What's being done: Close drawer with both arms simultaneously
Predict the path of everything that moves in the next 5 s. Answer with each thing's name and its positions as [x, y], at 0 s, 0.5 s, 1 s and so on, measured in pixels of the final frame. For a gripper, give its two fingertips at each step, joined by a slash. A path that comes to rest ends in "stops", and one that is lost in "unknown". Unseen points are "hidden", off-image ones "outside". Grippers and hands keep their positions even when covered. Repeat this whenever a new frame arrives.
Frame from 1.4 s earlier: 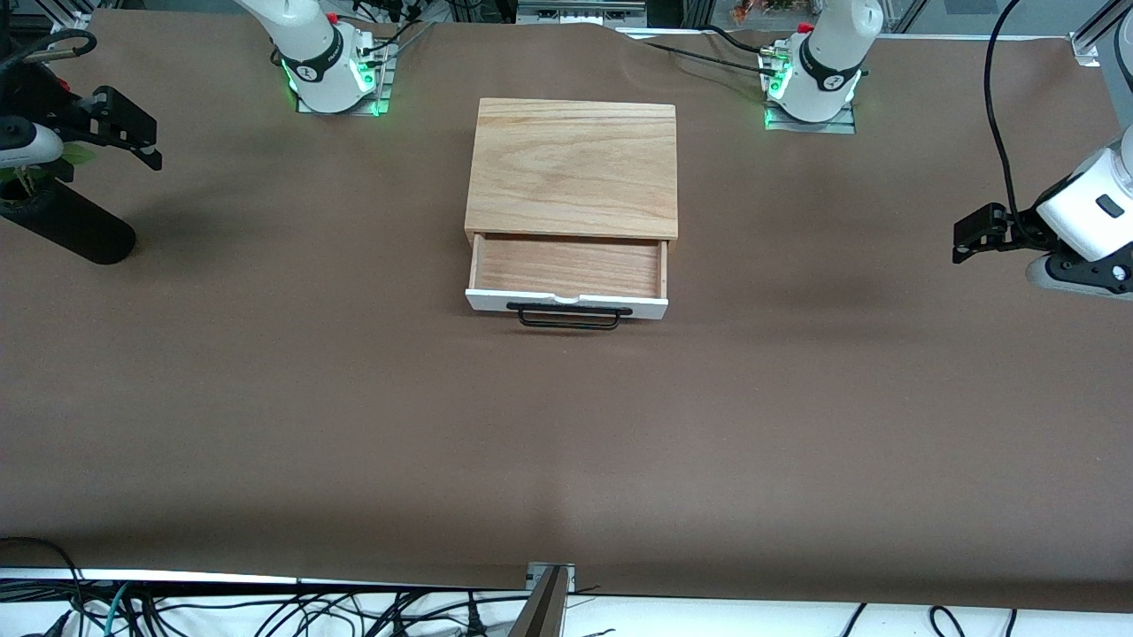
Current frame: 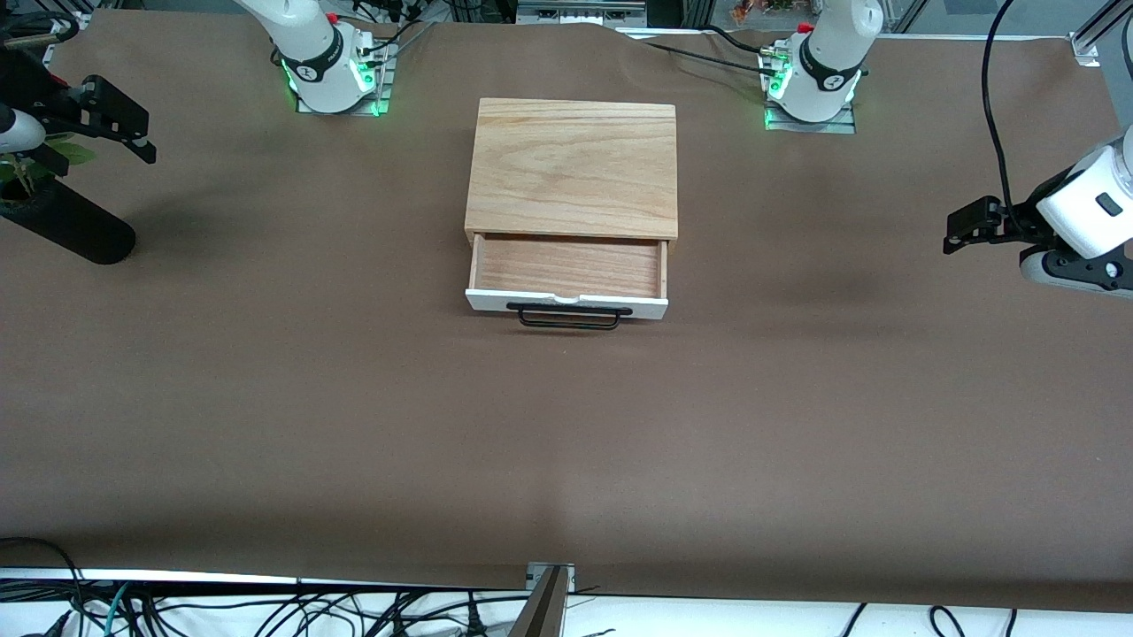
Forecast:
robot's left gripper: [943, 250]/[1013, 262] [943, 250]/[1012, 262] [940, 248]/[1009, 261] [938, 248]/[1007, 261] [936, 246]/[1005, 259] [882, 240]/[941, 259] [727, 307]/[774, 327] [633, 326]/[673, 343] [611, 327]/[649, 341] [606, 310]/[643, 324] [608, 291]/[644, 305]
robot's right gripper: [70, 169]/[150, 158] [86, 170]/[163, 156] [94, 172]/[171, 158] [96, 175]/[173, 160] [99, 175]/[176, 161] [202, 217]/[266, 197] [348, 287]/[396, 265] [453, 317]/[494, 303] [475, 327]/[517, 314] [480, 320]/[521, 308] [491, 304]/[532, 291]

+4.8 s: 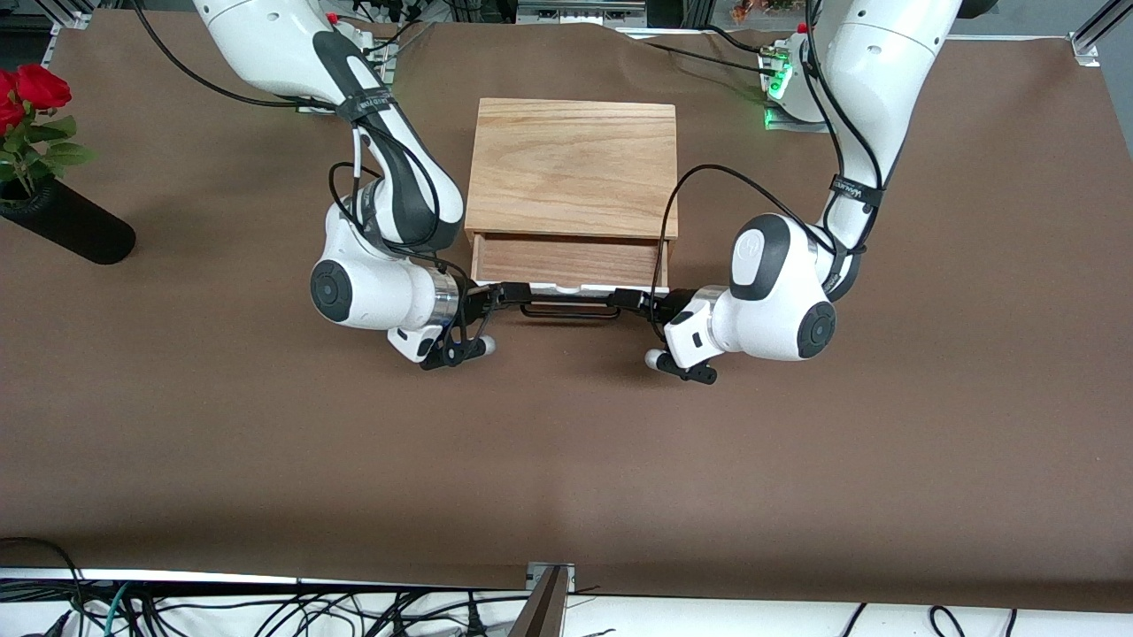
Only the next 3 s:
white-fronted wooden drawer: [568, 237] [569, 213] [570, 196] stops
robot's left gripper: [607, 300]/[644, 314] [605, 276]/[641, 291] [601, 253]/[637, 269] [604, 253]/[639, 270] [657, 286]/[697, 306] [770, 298]/[826, 324] [944, 257]/[1017, 273]
robot's right gripper: [487, 312]/[528, 300] [492, 286]/[532, 273] [496, 261]/[536, 247] [488, 266]/[528, 253] [380, 295]/[424, 282] [246, 282]/[306, 267] [120, 235]/[192, 226]

